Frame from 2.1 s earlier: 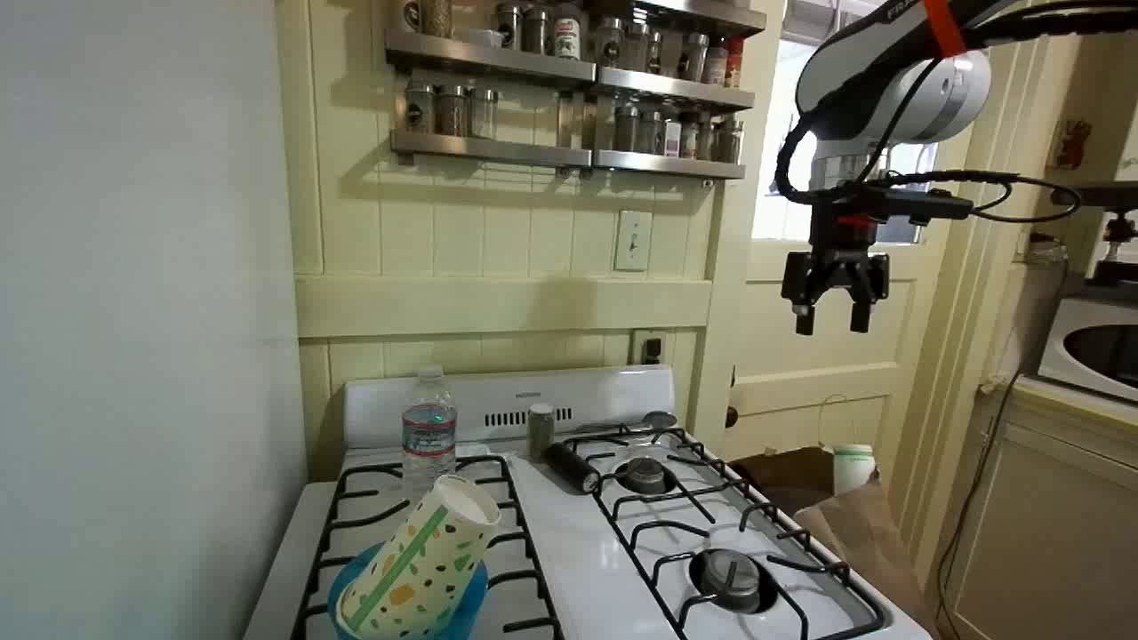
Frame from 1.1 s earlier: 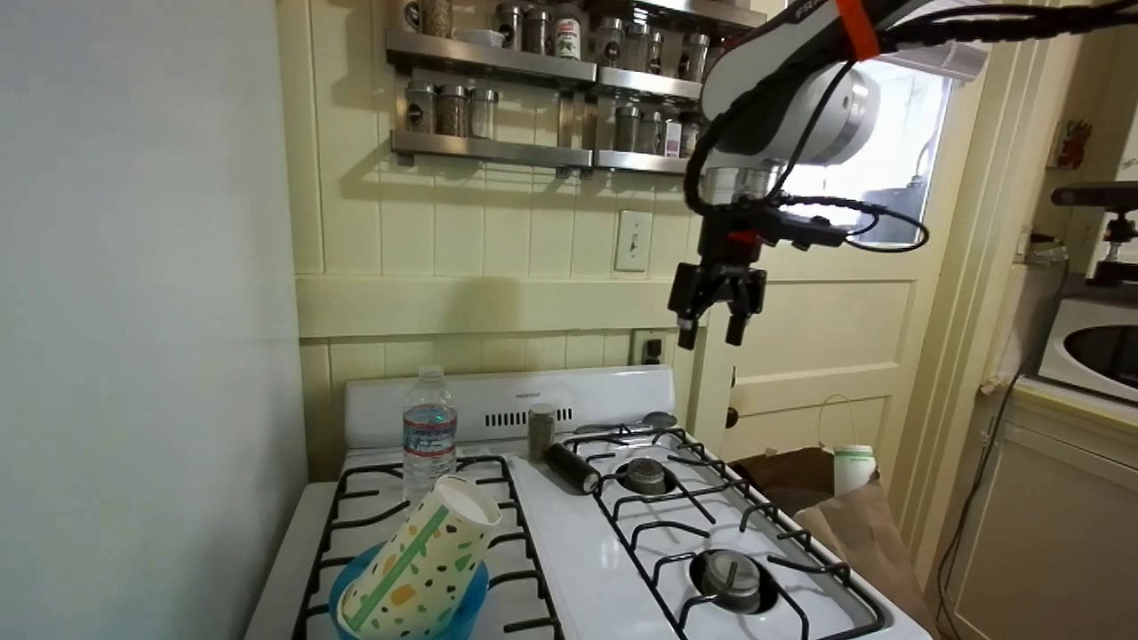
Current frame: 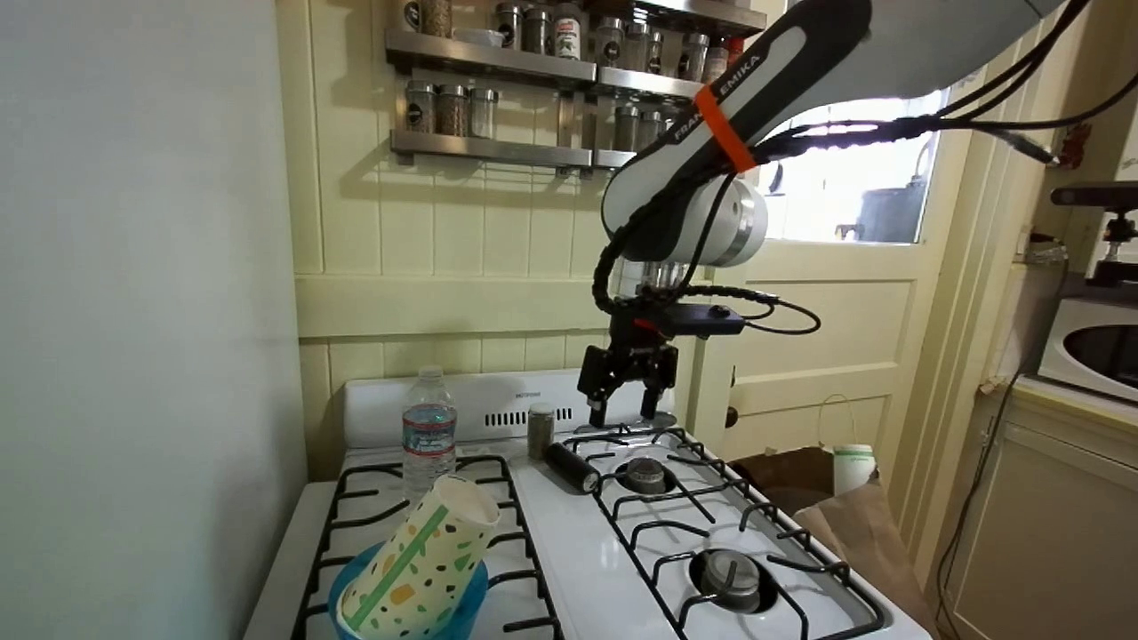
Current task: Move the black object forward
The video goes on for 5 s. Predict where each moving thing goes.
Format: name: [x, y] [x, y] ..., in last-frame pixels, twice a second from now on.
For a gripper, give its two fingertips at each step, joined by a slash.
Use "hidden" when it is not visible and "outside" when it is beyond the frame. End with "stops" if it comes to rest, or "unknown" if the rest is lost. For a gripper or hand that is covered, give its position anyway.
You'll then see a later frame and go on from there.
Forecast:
gripper: [644, 418]/[598, 427] [613, 451]/[564, 459] [601, 464]/[552, 471] [597, 473]/[548, 479] [589, 478]/[544, 485] [575, 487]/[550, 490] [562, 489]/[554, 490] [578, 453]/[534, 451] [620, 452]/[557, 449] [611, 453]/[551, 441] [582, 476]/[534, 453]

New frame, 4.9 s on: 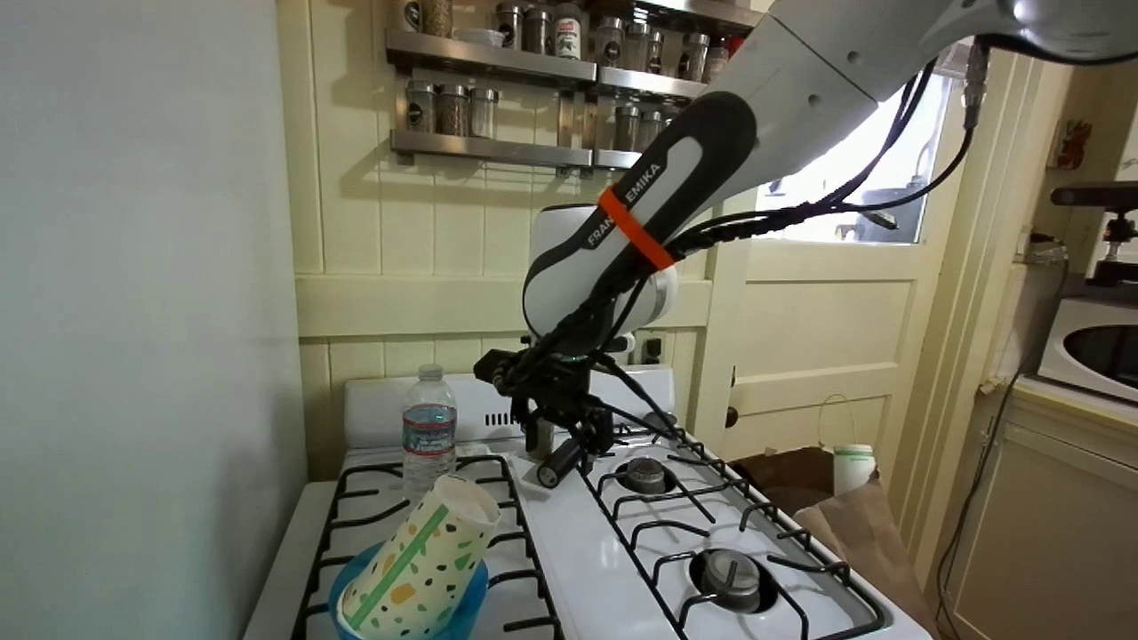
black cylindrical shaker: [560, 462] [560, 462] [560, 462] [557, 464] [555, 464] [554, 464] [552, 464] [542, 456] [532, 425] [532, 420] [557, 444]
gripper: [584, 470]/[533, 449] [580, 476]/[533, 454] [581, 477]/[529, 462] [570, 480]/[531, 470] [559, 481]/[529, 473] [571, 477]/[518, 464] [573, 479]/[529, 467] [555, 480]/[532, 474] [537, 439]/[512, 430] [534, 436]/[506, 422] [565, 459]/[535, 445]

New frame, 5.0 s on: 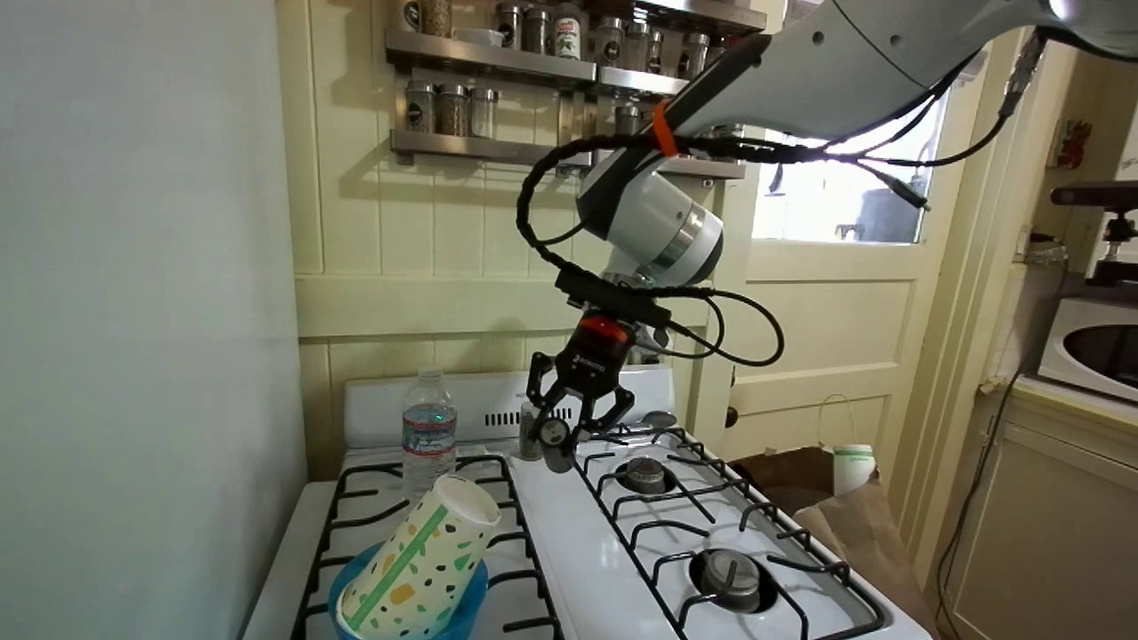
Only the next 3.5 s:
black cylindrical shaker: [557, 444] [568, 477] [573, 508] [580, 519] [585, 519] stops
gripper: [565, 459]/[535, 445] [577, 489]/[546, 476] [582, 520]/[550, 508] [590, 528]/[557, 517] [602, 530]/[559, 515] [625, 526]/[558, 501] [634, 472]/[564, 453] [648, 442]/[575, 435]

